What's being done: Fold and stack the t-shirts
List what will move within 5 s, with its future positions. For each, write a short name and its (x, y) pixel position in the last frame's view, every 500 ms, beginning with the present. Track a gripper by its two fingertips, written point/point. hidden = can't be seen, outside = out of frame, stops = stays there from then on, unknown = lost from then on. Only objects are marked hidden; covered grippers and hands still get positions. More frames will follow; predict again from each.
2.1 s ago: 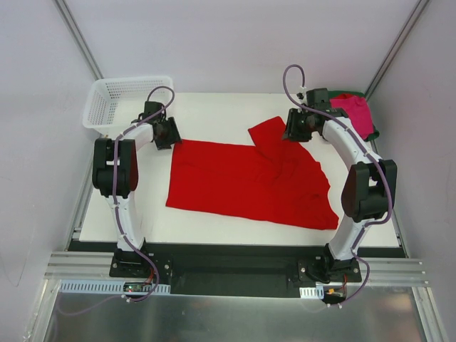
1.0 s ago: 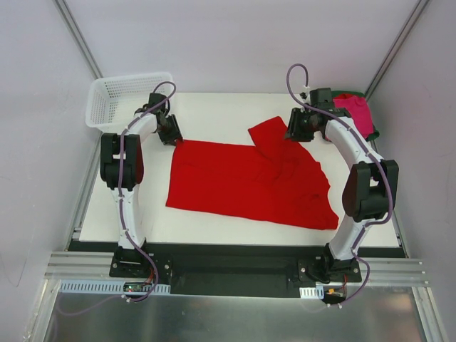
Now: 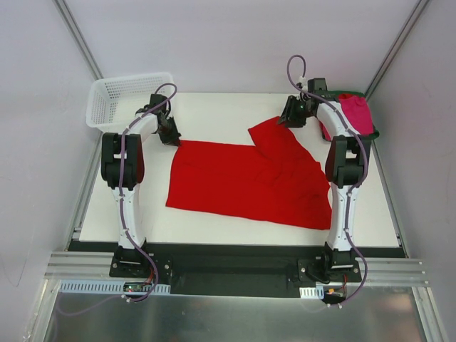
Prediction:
robot's right gripper: (278, 124)/(285, 126) (279, 120)/(285, 123) (286, 125)/(293, 130) (287, 128)/(294, 133) (288, 140)/(288, 140) (293, 141)/(294, 142) (293, 141)/(301, 145) (300, 132)/(309, 135) (299, 135)/(308, 139) (296, 132)/(305, 136) (295, 132)/(302, 136)

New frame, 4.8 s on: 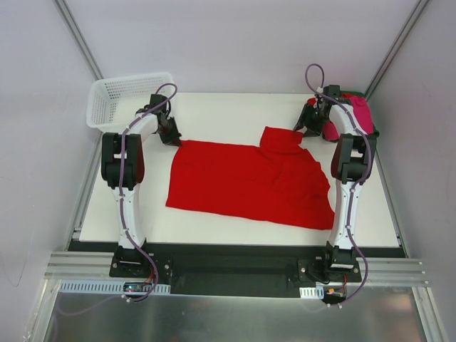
red t-shirt: (254, 180) (254, 180) (254, 180) (254, 180) (254, 181) (254, 183) (254, 187) (253, 192) (254, 195) stops
robot's left gripper: (181, 144)/(181, 144) (181, 144)/(181, 144) (181, 144)/(181, 144) (179, 145)/(179, 145) (174, 140)/(175, 140) (173, 149)/(174, 149) (170, 156)/(170, 156) (169, 159)/(170, 159) (168, 167)/(169, 167) (167, 175)/(168, 175) (167, 176)/(167, 176)
robot's right gripper: (295, 131)/(303, 136) (298, 136)/(298, 136) (297, 138)/(297, 138) (306, 120)/(306, 120) (311, 130)/(311, 130) (323, 137)/(323, 137) (325, 153)/(325, 153) (328, 170)/(328, 170) (325, 189)/(325, 189) (325, 193)/(325, 193) (326, 198)/(326, 198)

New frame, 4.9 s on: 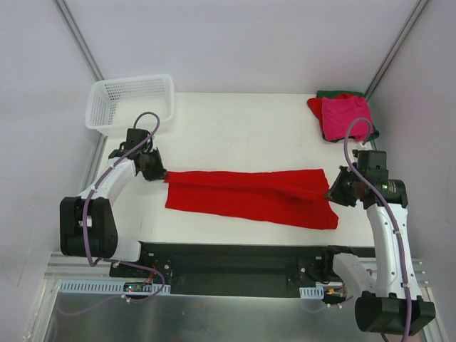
robot's left gripper: (167, 176)/(167, 176) (166, 179)/(166, 179) (158, 190)/(174, 184) (155, 181)/(175, 174) (161, 170)/(179, 163) (176, 164)/(191, 158) (201, 169)/(203, 169) (214, 176)/(215, 176) (217, 181)/(217, 181) (212, 188)/(212, 188) (209, 189)/(209, 189)
robot's right gripper: (326, 197)/(326, 197) (326, 201)/(326, 201) (326, 203)/(326, 203) (325, 204)/(325, 204) (319, 209)/(326, 212) (315, 208)/(332, 216) (307, 200)/(322, 208) (295, 195)/(295, 195) (279, 194)/(279, 194) (272, 189)/(272, 189) (270, 189)/(270, 189)

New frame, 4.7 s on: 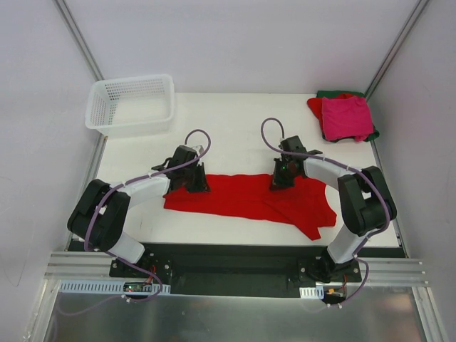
robot's left gripper: (210, 189)/(210, 189) (210, 185)/(210, 185) (214, 188)/(214, 188) (205, 201)/(206, 201) (203, 202)/(203, 202) (203, 201)/(203, 201) (206, 201)/(206, 201) (210, 194)/(210, 194) (212, 196)/(212, 196) (212, 202)/(212, 202) (212, 205)/(212, 205)

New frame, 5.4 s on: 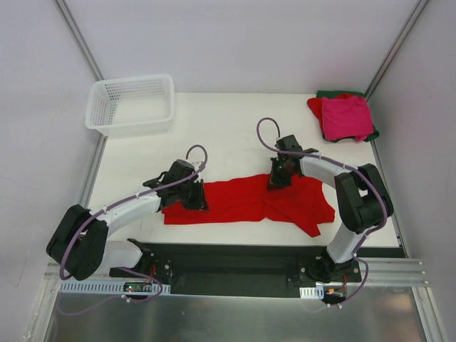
robot's left gripper: (209, 208)/(209, 208) (208, 207)/(208, 207) (211, 201)/(212, 201) (214, 197)/(215, 197) (216, 201)/(216, 201) (214, 206)/(214, 206) (211, 213)/(212, 213) (213, 209)/(214, 210) (209, 203)/(210, 203) (193, 197)/(193, 197) (192, 203)/(192, 203)

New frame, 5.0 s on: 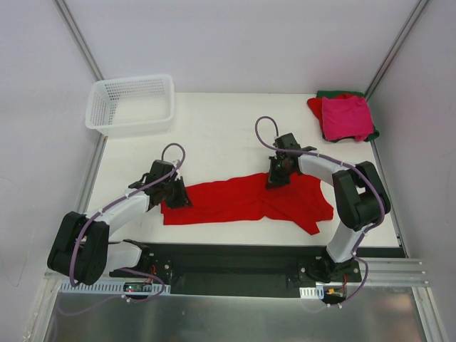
robot's left gripper: (192, 204)/(192, 204) (192, 208)/(192, 208) (190, 215)/(190, 215) (190, 206)/(190, 205) (189, 206)/(189, 206) (192, 198)/(192, 198) (190, 206)/(190, 206) (188, 215)/(188, 215) (190, 220)/(190, 220) (198, 202)/(198, 202) (203, 201)/(204, 201)
robot's right gripper: (267, 187)/(267, 187) (267, 187)/(267, 187) (266, 186)/(266, 186) (265, 186)/(265, 186) (265, 186)/(265, 186) (265, 186)/(265, 186) (265, 186)/(265, 186) (264, 185)/(264, 185) (264, 185)/(264, 185) (271, 183)/(271, 183) (277, 181)/(277, 181)

